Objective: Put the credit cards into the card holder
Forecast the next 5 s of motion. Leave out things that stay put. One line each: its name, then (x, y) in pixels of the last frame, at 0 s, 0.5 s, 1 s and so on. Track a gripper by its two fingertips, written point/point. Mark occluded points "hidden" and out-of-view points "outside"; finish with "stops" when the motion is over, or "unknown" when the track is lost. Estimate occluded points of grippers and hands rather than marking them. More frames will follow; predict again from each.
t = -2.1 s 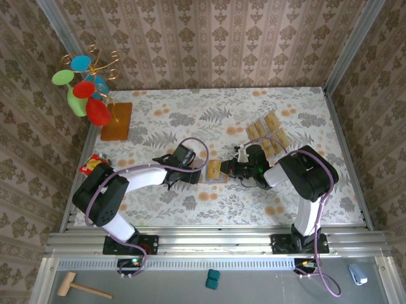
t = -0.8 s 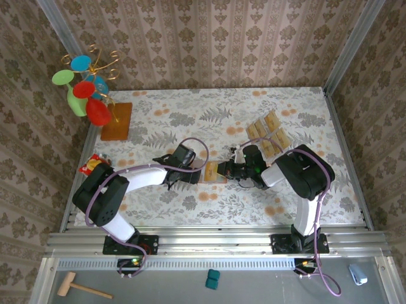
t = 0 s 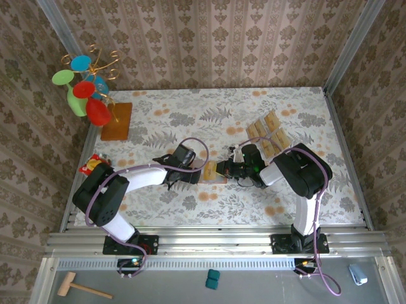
robot's right gripper: (213, 169)/(213, 169) (214, 170)/(214, 170) (214, 170)/(214, 170) (213, 171)/(213, 171) (212, 170)/(212, 171) (208, 168)/(212, 170) (205, 164)/(215, 168) (209, 161)/(219, 164) (218, 165)/(218, 165) (216, 171)/(216, 171) (214, 171)/(214, 171)

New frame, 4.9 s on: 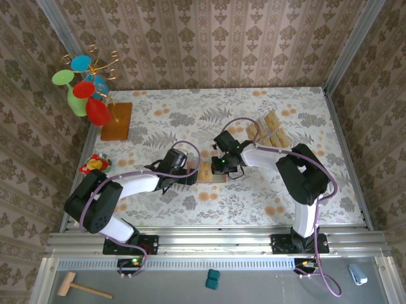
gold credit card: (206, 171) (206, 171) (206, 171) (206, 171) (205, 171) (204, 171) (201, 171) (198, 172) stops
robot's left gripper: (172, 169)/(192, 174) (172, 169)/(193, 173) (163, 166)/(184, 167) (162, 171)/(183, 172) (162, 171)/(183, 172) (162, 171)/(183, 172) (162, 171)/(183, 173) (162, 171)/(183, 173) (162, 171)/(183, 172) (161, 170)/(182, 172) (158, 171)/(179, 172)
robot's right gripper: (214, 172)/(214, 172) (211, 170)/(212, 170) (211, 170)/(212, 170) (214, 169)/(215, 169) (215, 171)/(215, 171) (213, 170)/(213, 170) (210, 170)/(210, 170) (205, 170)/(206, 170) stops

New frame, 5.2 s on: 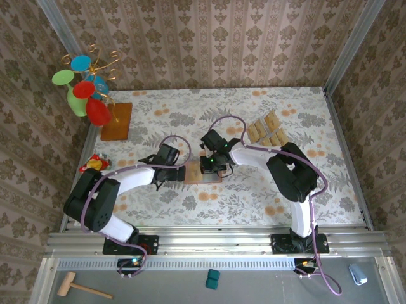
robot's left gripper: (159, 171)/(180, 173) (160, 171)/(181, 173) (160, 171)/(181, 172) (157, 170)/(178, 170) (156, 171)/(177, 171) (156, 171)/(177, 171) (157, 171)/(178, 172) (159, 171)/(180, 171) (167, 168)/(188, 170) (173, 167)/(194, 171) (180, 167)/(200, 173)
robot's right gripper: (203, 171)/(204, 171) (200, 173)/(200, 173) (198, 171)/(199, 171) (201, 166)/(201, 166) (202, 169)/(202, 169) (201, 171)/(201, 171) (199, 171)/(199, 171) (204, 163)/(209, 163) (206, 170)/(213, 171) (208, 171)/(215, 172) (211, 171)/(218, 172)

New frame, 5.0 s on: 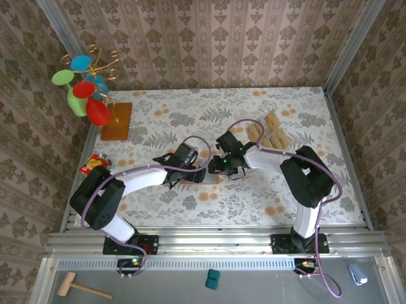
robot's right gripper: (211, 171)/(218, 172) (208, 169)/(215, 170) (207, 170)/(214, 172) (206, 170)/(213, 171) (207, 169)/(214, 171) (207, 165)/(214, 166) (210, 167)/(211, 167) (208, 167)/(209, 168) (207, 168)/(209, 168) (207, 161)/(213, 162) (210, 166)/(216, 167)

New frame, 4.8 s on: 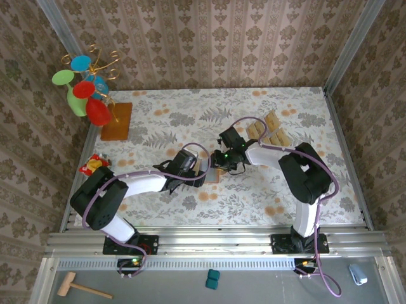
robot's left gripper: (180, 169)/(200, 175) (180, 169)/(200, 175) (180, 169)/(200, 176) (173, 163)/(194, 167) (161, 171)/(182, 172) (161, 171)/(182, 171) (152, 168)/(173, 165) (143, 166)/(164, 161) (147, 172)/(167, 167) (155, 170)/(176, 167) (162, 169)/(183, 167)
robot's right gripper: (210, 165)/(216, 167) (209, 166)/(215, 167) (206, 165)/(212, 167) (205, 166)/(211, 167) (202, 165)/(208, 167) (196, 167)/(203, 168) (188, 162)/(195, 163) (178, 169)/(185, 170) (177, 168)/(185, 169) (201, 155)/(211, 156) (219, 170)/(225, 170)

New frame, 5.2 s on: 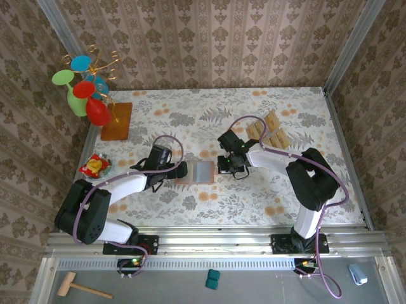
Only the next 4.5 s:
pink card holder with clear sleeves: (194, 173) (205, 173) (211, 173) stops
gold credit card: (186, 172) (197, 172) (202, 172) stops
gold credit card: (261, 129) (261, 129) (261, 129) (261, 129) (261, 129) (261, 129) (261, 129) (261, 129) (254, 133) (229, 152)
robot's right gripper: (222, 170)/(223, 170) (235, 169)/(239, 170) (252, 139)/(261, 140) (260, 128)/(268, 128) (258, 121)/(265, 120) (260, 123)/(265, 122) (263, 122)/(264, 122) (262, 119)/(262, 119) (252, 114)/(252, 114) (227, 157)/(228, 157)

